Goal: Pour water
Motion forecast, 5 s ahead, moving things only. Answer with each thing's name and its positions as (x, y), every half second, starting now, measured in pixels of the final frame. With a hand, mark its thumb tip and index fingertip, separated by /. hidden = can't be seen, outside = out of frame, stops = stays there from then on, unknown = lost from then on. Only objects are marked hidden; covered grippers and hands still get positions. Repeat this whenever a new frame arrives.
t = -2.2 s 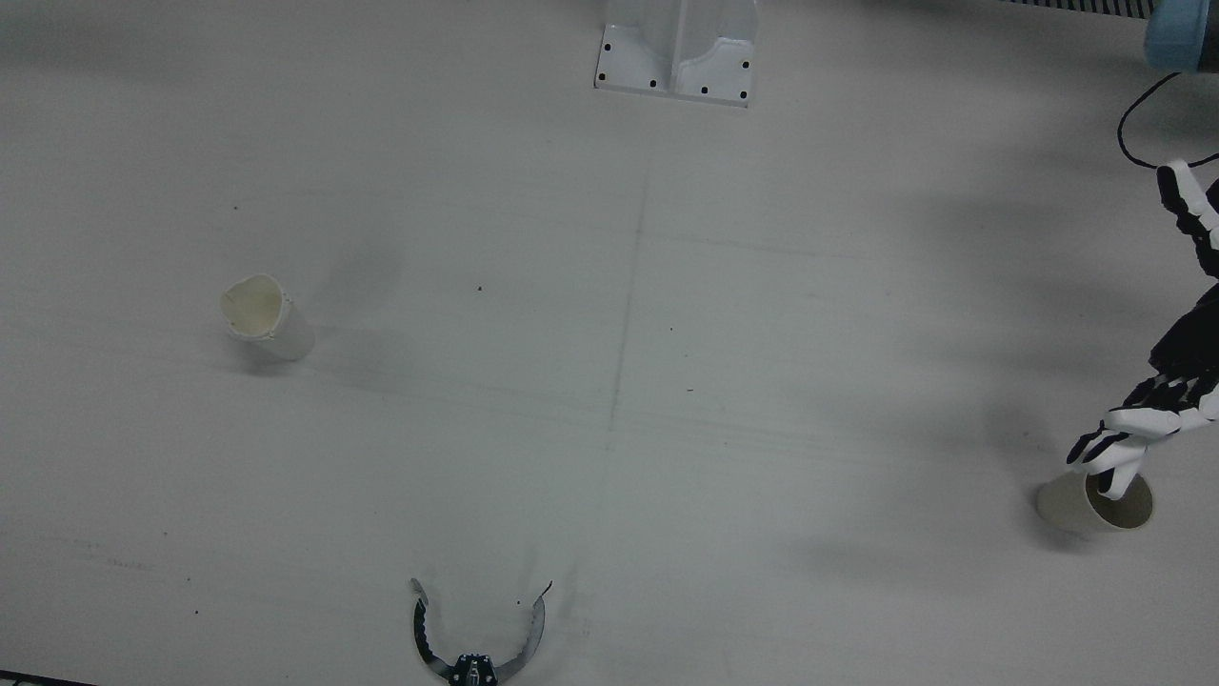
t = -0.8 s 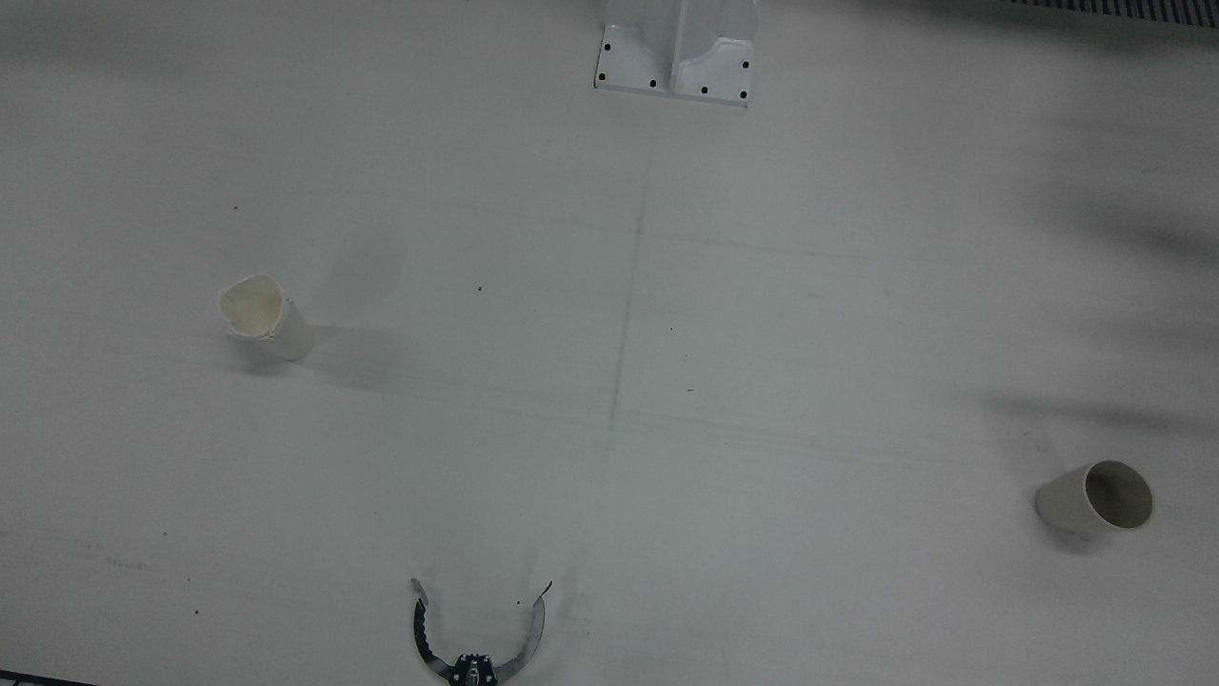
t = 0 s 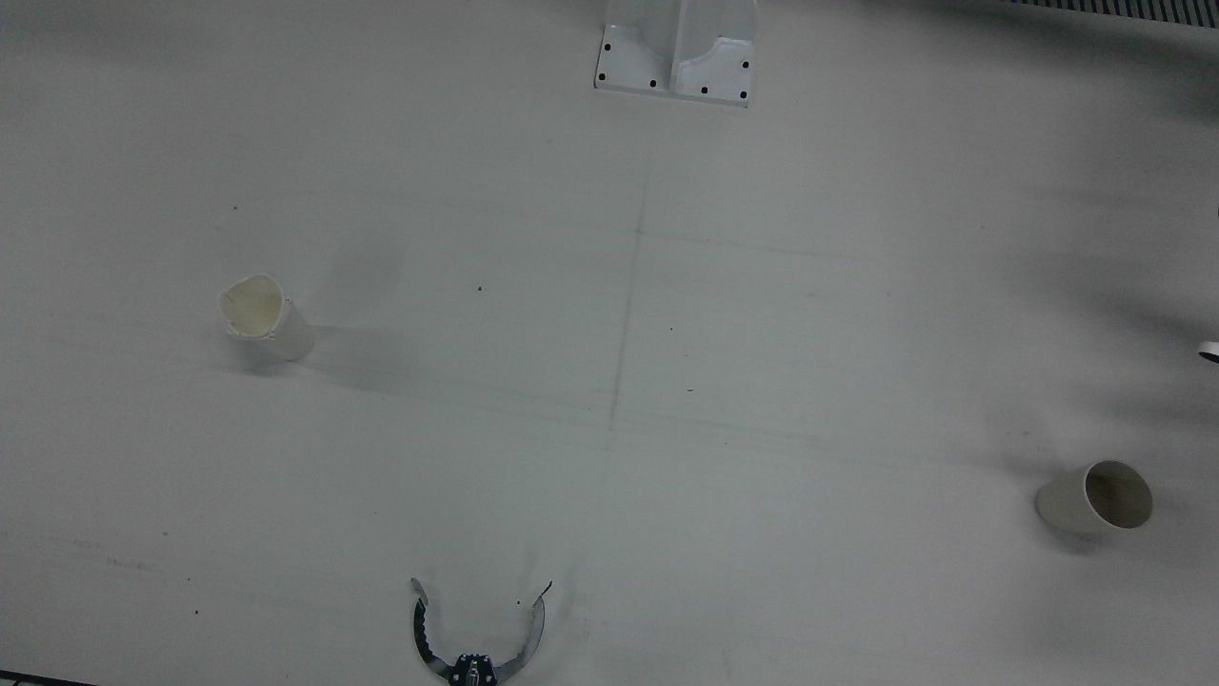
right robot hand: (1200, 349)/(1217, 534) (1195, 379)/(1217, 567) (1191, 410)/(1217, 601) (1174, 429)/(1207, 622) (1143, 433)/(1186, 627) (1113, 437)/(1165, 633) (1092, 437)/(1143, 628) (1075, 436)/(1120, 619) (1057, 424)/(1092, 607) (1056, 432)/(1075, 571) (1057, 442)/(1058, 534)

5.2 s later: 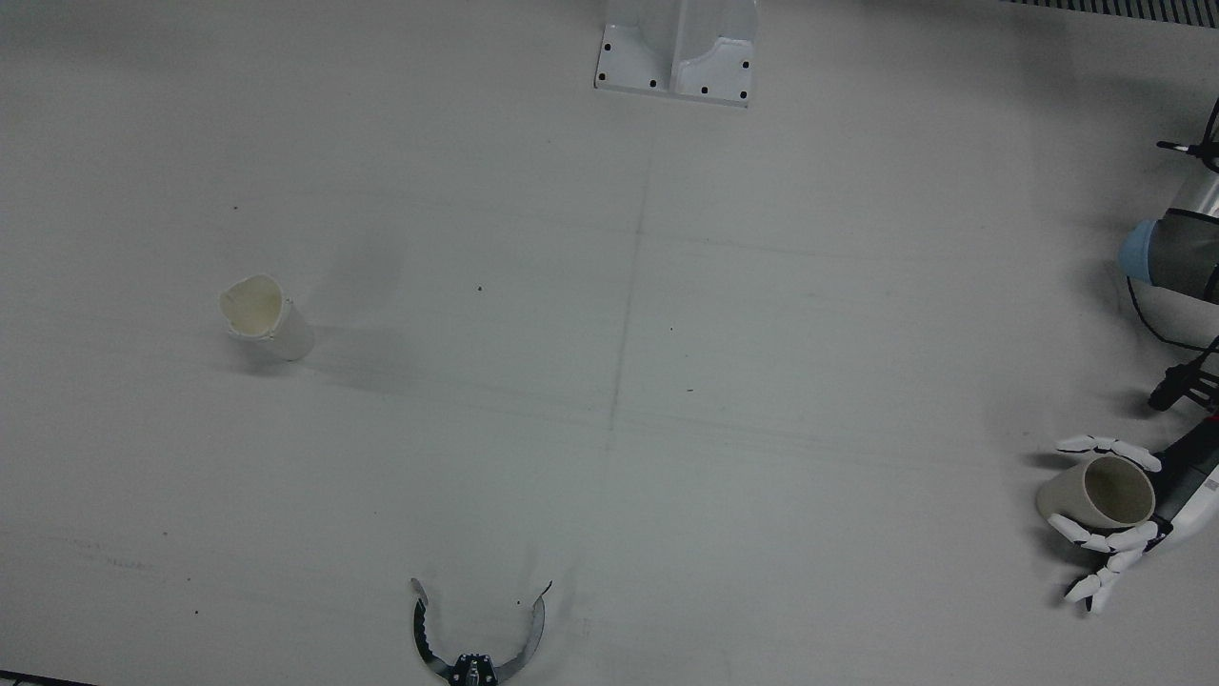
beige cup with round rim: (1097, 495) (1132, 481) (1167, 466) (1202, 452) (1206, 448) (1209, 444) (1212, 439) (1214, 432) (1215, 426) stops
left robot hand: outside outside outside outside outside outside outside (97, 278)/(0, 423) (137, 271)/(31, 418) (203, 260)/(83, 410) (251, 252)/(123, 405)
right robot hand: (1057, 446)/(1051, 518) (1094, 435)/(1094, 504) (1131, 424)/(1136, 490) (1167, 414)/(1179, 476) (1179, 407)/(1190, 470) (1190, 400)/(1201, 464) (1200, 393)/(1210, 458) (1208, 384)/(1215, 451) (1210, 379)/(1217, 445) stops

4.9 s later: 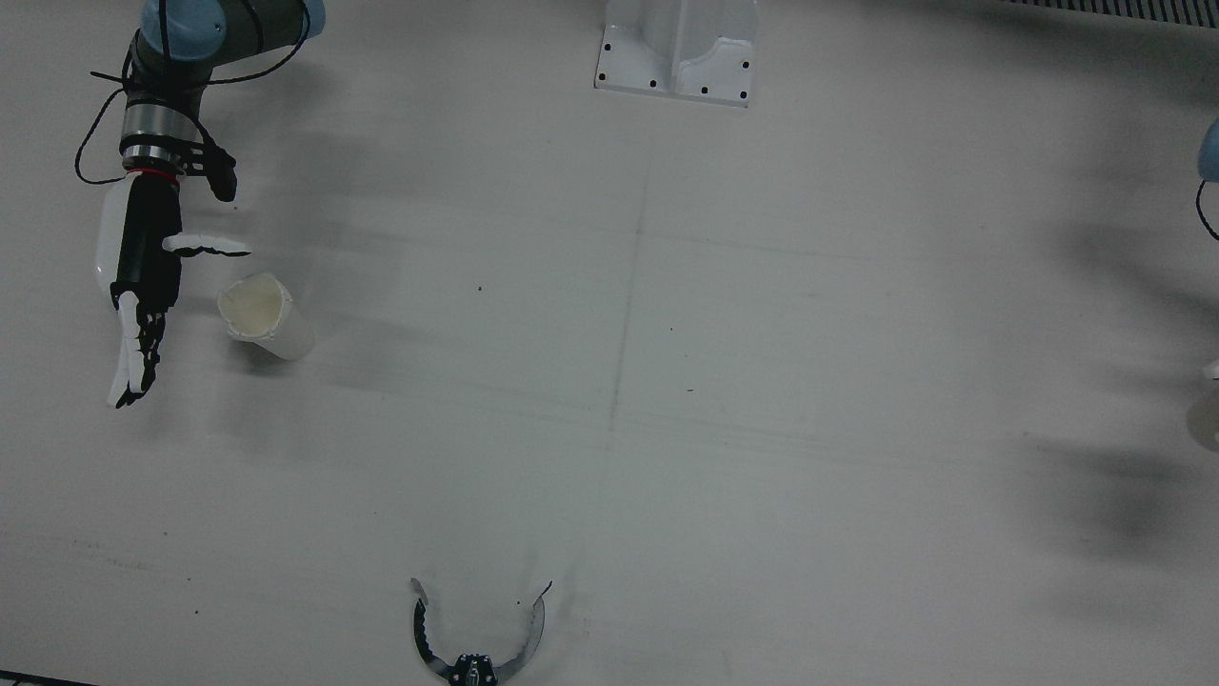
left robot hand: (250, 252)/(120, 404) (255, 253)/(130, 407) (260, 255)/(140, 410) (265, 257)/(150, 414) (264, 254)/(151, 413) (283, 262)/(165, 409) (300, 268)/(178, 405) (311, 265)/(189, 402) (316, 268)/(196, 406) (321, 271)/(203, 410) (323, 275)/(217, 393)

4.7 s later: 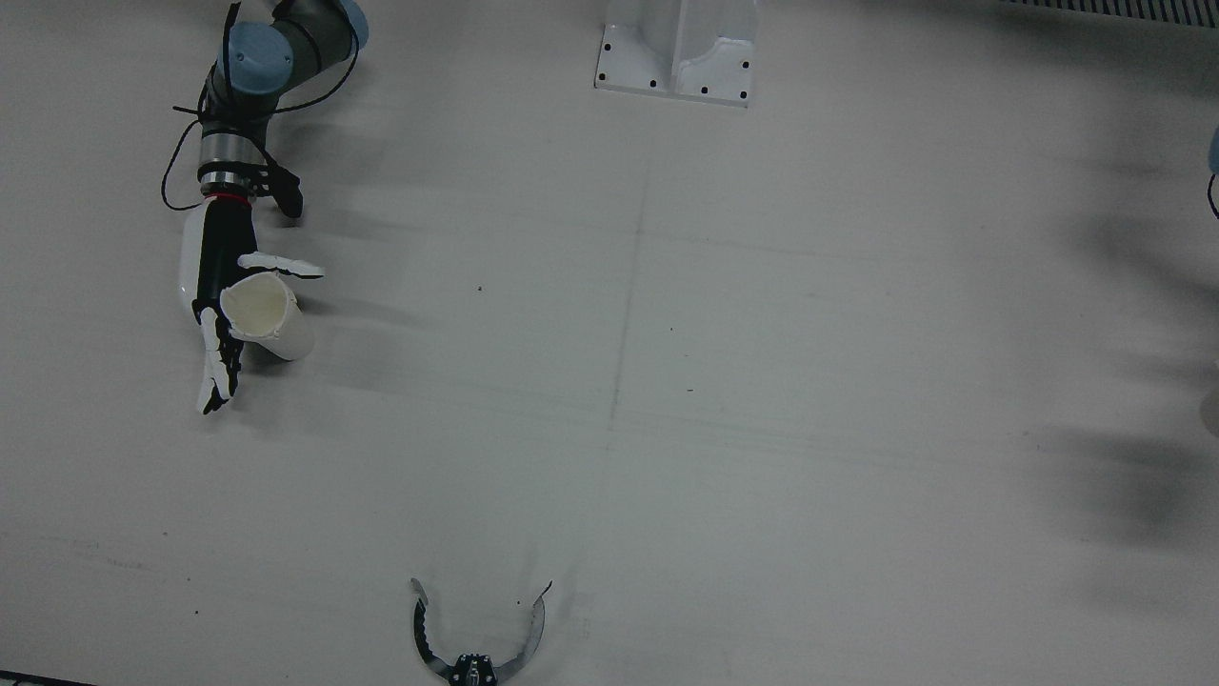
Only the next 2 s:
beige cup with round rim: (1217, 412) (1210, 408) (1203, 404) (1196, 400) (920, 338)
white paper cup with dented rim: (267, 318) (262, 311) (258, 304) (253, 297) (216, 286)
left robot hand: (324, 272)/(206, 412) (322, 277)/(228, 376) (320, 281)/(250, 341) (318, 286)/(272, 305) (284, 283)/(236, 298)
right robot hand: outside outside outside (1164, 364)/(1168, 421) (880, 306)/(862, 355)

